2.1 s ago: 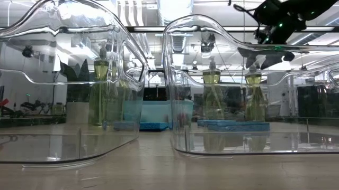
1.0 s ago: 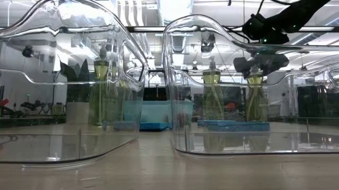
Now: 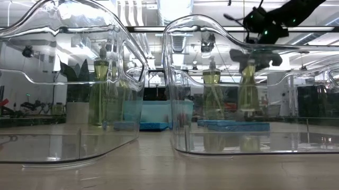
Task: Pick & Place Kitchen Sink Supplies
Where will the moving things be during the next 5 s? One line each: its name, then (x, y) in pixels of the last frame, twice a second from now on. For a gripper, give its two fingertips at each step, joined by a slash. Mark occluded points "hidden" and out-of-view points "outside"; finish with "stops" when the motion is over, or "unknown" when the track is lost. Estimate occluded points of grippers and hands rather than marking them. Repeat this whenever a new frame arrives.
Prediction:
yellow dish soap bottle: (248, 84) (248, 58) (248, 26) (255, 3) (245, 19) (208, 46) (191, 58) (192, 62) (193, 67) stops
robot's right gripper: (234, 67)/(244, 67) (232, 40)/(241, 43) (225, 1)/(231, 10) outside outside (163, 11)/(168, 23) (150, 33)/(158, 41) (156, 39)/(167, 51) (165, 4)/(173, 22) outside (196, 29)/(212, 29)

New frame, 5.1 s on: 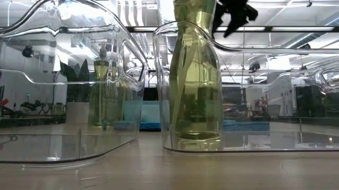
robot's right gripper: (202, 37)/(217, 36) (202, 51)/(214, 56) (206, 44)/(215, 53) (206, 56)/(216, 58) (201, 64)/(211, 65) (198, 67)/(207, 69) (196, 65)/(207, 68) (196, 62)/(207, 64) (193, 71)/(205, 73) (195, 71)/(204, 73) (194, 43)/(203, 47)

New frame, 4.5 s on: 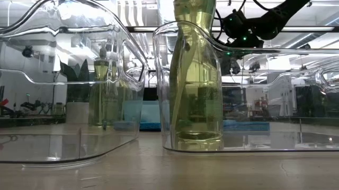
yellow dish soap bottle: hidden hidden (217, 36) (251, 18) (274, 20) (270, 49) (267, 67) (272, 66) stops
robot's left gripper: outside outside outside outside outside outside outside outside outside outside (97, 27)/(103, 20)
robot's right gripper: (195, 71)/(204, 73) (194, 43)/(203, 47) (193, 2)/(201, 13) outside outside (223, 18)/(234, 33) (220, 23)/(234, 36) (232, 20)/(241, 34) outside/(233, 13) outside outside

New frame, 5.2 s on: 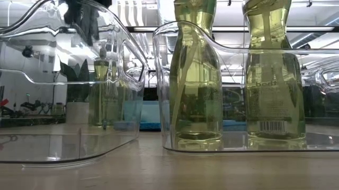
yellow dish soap bottle: (103, 88) (103, 88) (103, 88) (103, 88) (103, 88) (105, 86) (116, 66) (129, 42) hidden hidden hidden
robot's left gripper: (91, 42)/(97, 38) (89, 54)/(94, 46) (87, 69)/(95, 63) (94, 64)/(104, 61) (101, 68)/(113, 67) (109, 68)/(117, 64) (118, 50)/(125, 43) (126, 7)/outside outside outside outside

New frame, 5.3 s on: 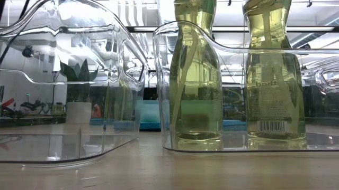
yellow dish soap bottle: hidden hidden hidden hidden hidden hidden hidden hidden hidden (320, 6) (316, 22)

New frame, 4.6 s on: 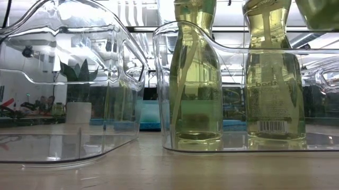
yellow dish soap bottle: (273, 66) (268, 66) (255, 67) (253, 67) (251, 68) stops
yellow dish soap bottle: (320, 6) (315, 26) (315, 50) (312, 64) (308, 65) (304, 66) stops
robot's left gripper: outside outside outside outside outside outside (128, 1)/outside (115, 41)/(128, 38) (116, 47)/(128, 46) (113, 57)/(124, 54) (120, 61)/(130, 59)

